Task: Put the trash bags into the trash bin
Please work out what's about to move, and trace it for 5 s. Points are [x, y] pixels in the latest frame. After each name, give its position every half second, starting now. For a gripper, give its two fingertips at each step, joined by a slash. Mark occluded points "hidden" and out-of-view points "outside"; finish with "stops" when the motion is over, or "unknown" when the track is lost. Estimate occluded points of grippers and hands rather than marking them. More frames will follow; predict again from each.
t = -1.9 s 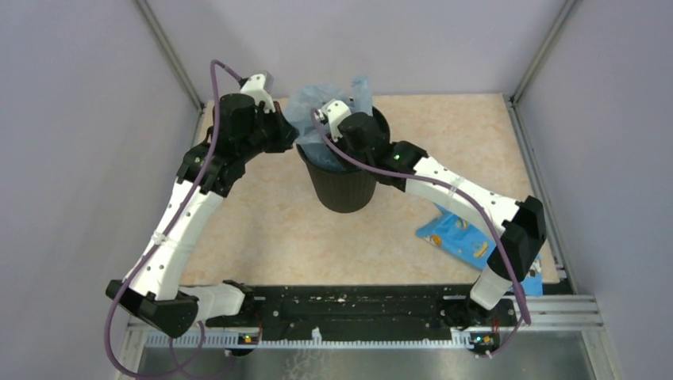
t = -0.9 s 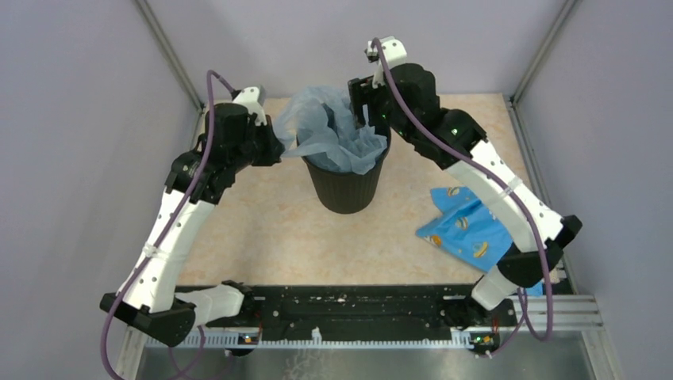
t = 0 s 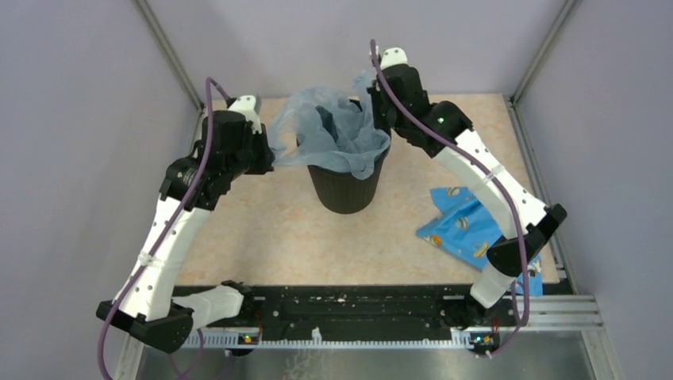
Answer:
robot's left gripper: [273, 156]/[273, 156] [276, 185]/[276, 185] [286, 192]/[286, 192] [289, 188]/[289, 188] [291, 184]/[291, 184] [285, 186]/[285, 186] [275, 173]/[285, 171] [265, 151]/[284, 150] [274, 129]/[292, 132] [286, 125]/[288, 126] [289, 117]/[289, 117]
robot's right gripper: [378, 110]/[379, 110] [413, 138]/[413, 138] [409, 147]/[409, 147] [420, 149]/[420, 149] [415, 152]/[415, 152] [413, 152]/[413, 152] [408, 149]/[429, 149] [381, 127]/[411, 113] [358, 117]/[381, 94] [374, 104]/[374, 104] [368, 94]/[368, 94]

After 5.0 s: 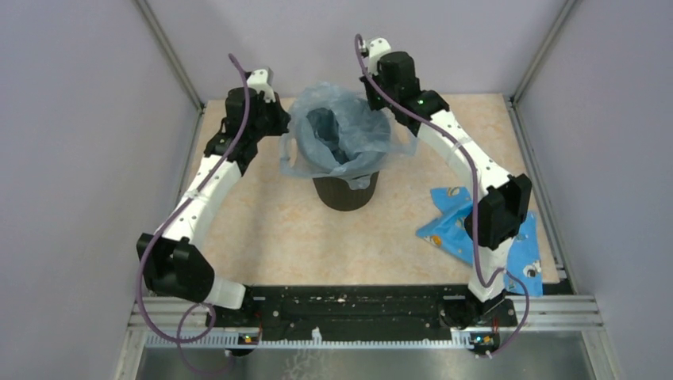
robot's left gripper: [289, 116]/[289, 116] [294, 119]/[294, 119] [295, 120]/[295, 120] [301, 108]/[301, 108] [311, 110]/[311, 110] [312, 109]/[312, 109] [310, 112]/[310, 112] [299, 114]/[303, 113] [266, 111]/[286, 106] [271, 147]/[290, 142] [287, 157]/[294, 154]
robot's right gripper: [368, 92]/[368, 92] [375, 94]/[375, 94] [375, 106]/[376, 106] [368, 80]/[385, 75] [348, 100]/[361, 89] [355, 83]/[355, 83] [360, 93]/[360, 93] [362, 90]/[375, 90] [382, 91]/[407, 92] [397, 129]/[420, 133] [399, 138]/[407, 140]

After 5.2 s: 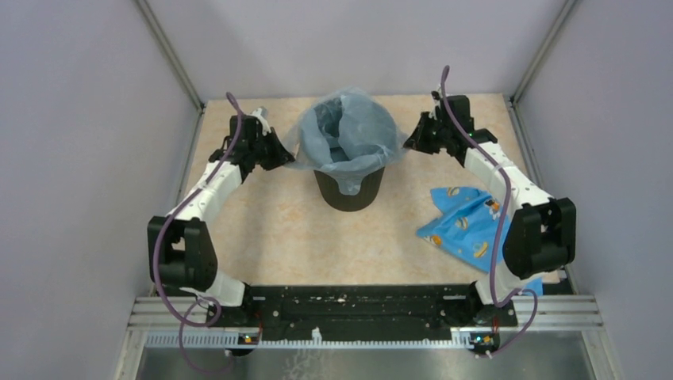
translucent blue trash bag: [346, 134] [349, 143] [352, 149] stops
robot's left gripper: [293, 159]/[293, 159] [299, 178]/[299, 178] [301, 189]/[301, 189] [295, 188]/[295, 188] [294, 188]/[294, 188] [287, 184]/[295, 180] [285, 171]/[292, 168] [302, 159]/[307, 157] [310, 174]/[315, 172] stops
robot's right gripper: [405, 145]/[405, 145] [409, 168]/[410, 168] [418, 176]/[418, 176] [429, 177]/[429, 177] [435, 177]/[437, 178] [431, 153]/[451, 158] [402, 109]/[430, 110] [329, 121]/[359, 112] [340, 159]/[368, 149] [344, 170]/[371, 159] [343, 173]/[370, 164]

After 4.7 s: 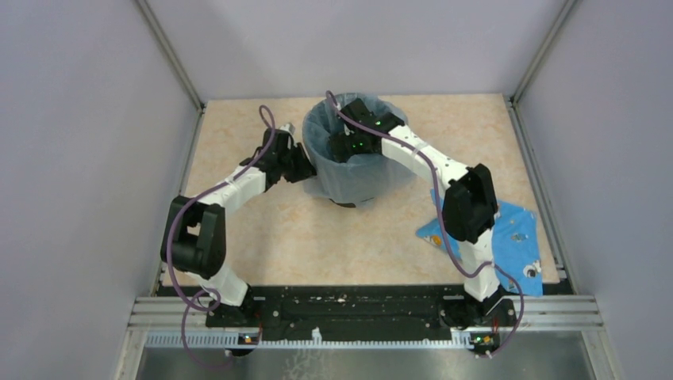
translucent blue trash bag: [354, 148] [354, 145] [354, 142] [354, 141] [355, 140] [358, 137] stops
robot's left gripper: [313, 175]/[317, 173] [311, 173]/[317, 171] [308, 167]/[314, 165] [307, 162]/[313, 160] [307, 156]/[313, 154] [307, 152]/[313, 150] [304, 151]/[311, 149] [302, 152]/[308, 150] [302, 152]/[308, 150] [297, 152]/[303, 150] [292, 133]/[302, 130]
robot's right gripper: [343, 170]/[370, 160] [343, 177]/[370, 168] [344, 181]/[369, 172] [344, 185]/[369, 177] [344, 187]/[369, 179] [345, 193]/[371, 186] [339, 188]/[365, 181] stops

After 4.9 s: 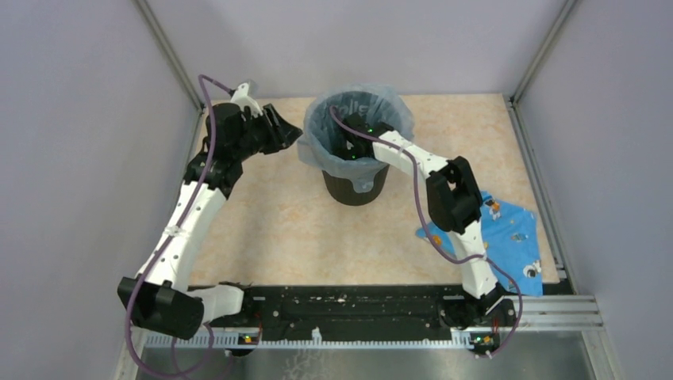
robot's left gripper: [291, 134]/[301, 131] [301, 134]/[310, 132] [306, 137]/[314, 135] [307, 137]/[315, 135] [307, 137]/[315, 135] [306, 137]/[315, 134] [306, 137]/[314, 134] [305, 137]/[313, 134] [306, 138]/[314, 135] [299, 139]/[318, 134] [295, 135]/[317, 131]
robot's right gripper: [343, 186]/[369, 180] [343, 185]/[368, 179] [342, 183]/[368, 177] [340, 178]/[366, 173] [335, 168]/[362, 163] [330, 149]/[358, 144] [359, 117]/[386, 113] [392, 131]/[407, 131] [394, 132]/[395, 132] [398, 125]/[399, 125] [381, 125]/[412, 126]

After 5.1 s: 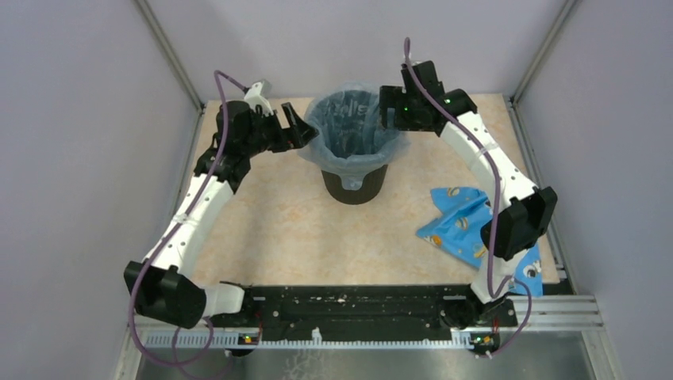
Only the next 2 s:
robot's left gripper: [295, 134]/[317, 130] [289, 134]/[313, 135] [288, 158]/[311, 161] [283, 167]/[307, 170] [284, 170]/[308, 173]
robot's right gripper: [380, 124]/[412, 126] [391, 124]/[422, 126] [408, 153]/[437, 154] [414, 161]/[443, 162] [415, 160]/[444, 162]

